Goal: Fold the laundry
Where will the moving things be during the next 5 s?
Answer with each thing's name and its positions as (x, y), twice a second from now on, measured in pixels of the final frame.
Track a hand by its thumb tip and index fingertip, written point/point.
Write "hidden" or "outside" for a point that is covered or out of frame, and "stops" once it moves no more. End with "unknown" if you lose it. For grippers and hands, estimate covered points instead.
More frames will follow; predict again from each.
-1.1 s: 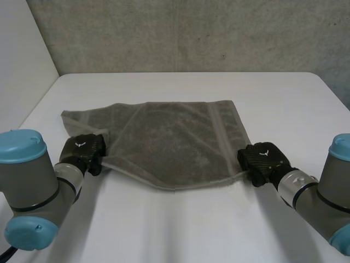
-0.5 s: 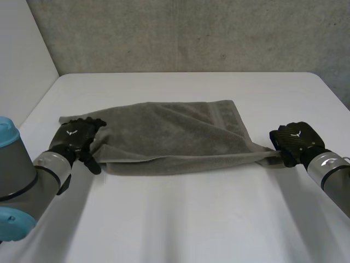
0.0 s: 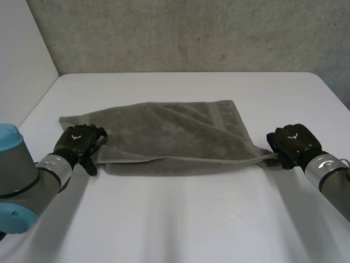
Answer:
grey towel: (167, 139) (168, 139) (168, 137) (171, 150) (180, 169) (183, 163) (180, 155) (179, 157) (179, 157) (193, 158) (228, 162)
left robot hand: (94, 173)/(106, 135) (95, 152)/(100, 131) (80, 151)/(86, 136) (52, 182)/(64, 165) (52, 204)/(64, 186) (79, 157)/(84, 146) (87, 139)/(93, 127) (85, 144)/(93, 105) (77, 149)/(82, 99) (75, 159)/(78, 108) (76, 161)/(80, 111)
right robot hand: (284, 165)/(274, 151) (283, 167)/(274, 153) (288, 160)/(279, 147) (315, 159)/(304, 150) (324, 161)/(311, 153) (278, 133)/(268, 126) (273, 123)/(265, 114) (274, 129)/(257, 91) (284, 143)/(266, 110) (301, 153)/(287, 136) (329, 125)/(319, 109)

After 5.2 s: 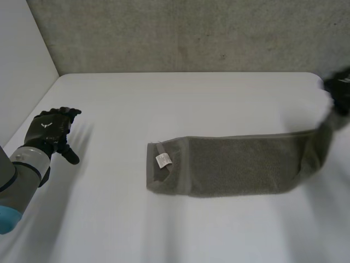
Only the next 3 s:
grey towel: (242, 163) (214, 163) (204, 163) (203, 165) (191, 168) (180, 168) (180, 170)
left robot hand: (77, 162)/(80, 112) (91, 157)/(98, 106) (127, 169)/(137, 117) (164, 182)/(178, 129) (150, 153)/(158, 94) (129, 124)/(129, 61) (160, 180)/(166, 132)
right robot hand: (340, 113)/(331, 99) (211, 171)/(195, 154) (203, 196)/(184, 168) (255, 191)/(234, 154) (212, 169)/(194, 147) (161, 194)/(140, 169) (205, 187)/(186, 142)

